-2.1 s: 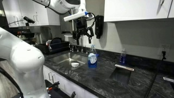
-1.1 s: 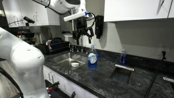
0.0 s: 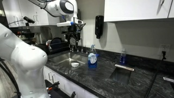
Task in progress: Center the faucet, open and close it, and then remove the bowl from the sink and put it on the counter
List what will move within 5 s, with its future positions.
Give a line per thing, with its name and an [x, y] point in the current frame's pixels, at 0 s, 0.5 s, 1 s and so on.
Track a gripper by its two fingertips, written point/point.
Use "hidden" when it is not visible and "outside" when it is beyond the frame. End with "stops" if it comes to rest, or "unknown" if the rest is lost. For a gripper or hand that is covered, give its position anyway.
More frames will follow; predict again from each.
gripper: [77, 45]/[70, 45] [78, 43]/[73, 43] [76, 46]/[71, 46] [76, 51]/[71, 49] [76, 51]/[71, 49] [73, 52]/[71, 50] [73, 55]/[72, 52] [74, 48]/[71, 46] [75, 42]/[71, 41] [75, 41]/[71, 40] [74, 39]/[69, 38]

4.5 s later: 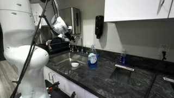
gripper: [75, 42]/[71, 40] [74, 39]/[69, 38] [75, 40]/[71, 40] [76, 40]/[72, 40] [78, 40]/[74, 41] [79, 41]/[76, 41] [80, 42]/[77, 42] [81, 42]/[77, 42] [76, 45]/[72, 43] [71, 42]/[67, 41] [72, 40]/[68, 39]

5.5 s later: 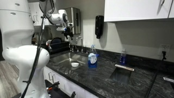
gripper: [72, 40]/[68, 39] [72, 42]/[67, 42] [75, 44]/[73, 44] [77, 45]/[75, 46] [77, 45]/[75, 46] [77, 46]/[77, 47] [81, 49]/[84, 49] [85, 50]/[87, 49] [85, 50]/[87, 48] [86, 50]/[88, 48] [88, 50]/[90, 47]

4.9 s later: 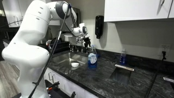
gripper: [88, 49]/[90, 47] [89, 50]/[91, 48] [90, 51]/[92, 48] [90, 52]/[92, 50] [89, 51]/[92, 50] [88, 51]/[90, 50] [88, 49]/[91, 47] [88, 48]/[91, 46] [88, 47]/[91, 45] [87, 49]/[89, 49] [85, 51]/[88, 52]

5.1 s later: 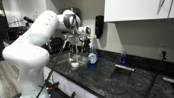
gripper: [85, 52]/[88, 52] [87, 52]/[90, 51] [89, 52]/[92, 50] [89, 51]/[92, 49] [89, 48]/[91, 47] [86, 45]/[87, 44] [83, 46]/[83, 45] [83, 51]/[82, 49] [82, 51]/[81, 49] [75, 49]/[73, 48] [72, 52]/[71, 50]

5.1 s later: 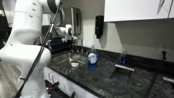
gripper: [72, 52]/[71, 50] [73, 54]/[72, 52] [74, 55]/[73, 53] [74, 58]/[73, 56] [74, 58]/[73, 56] [73, 59]/[73, 57] [73, 61]/[73, 59] [75, 64]/[75, 62] [75, 65]/[75, 62] [74, 65]/[75, 63] [74, 66]/[75, 64]

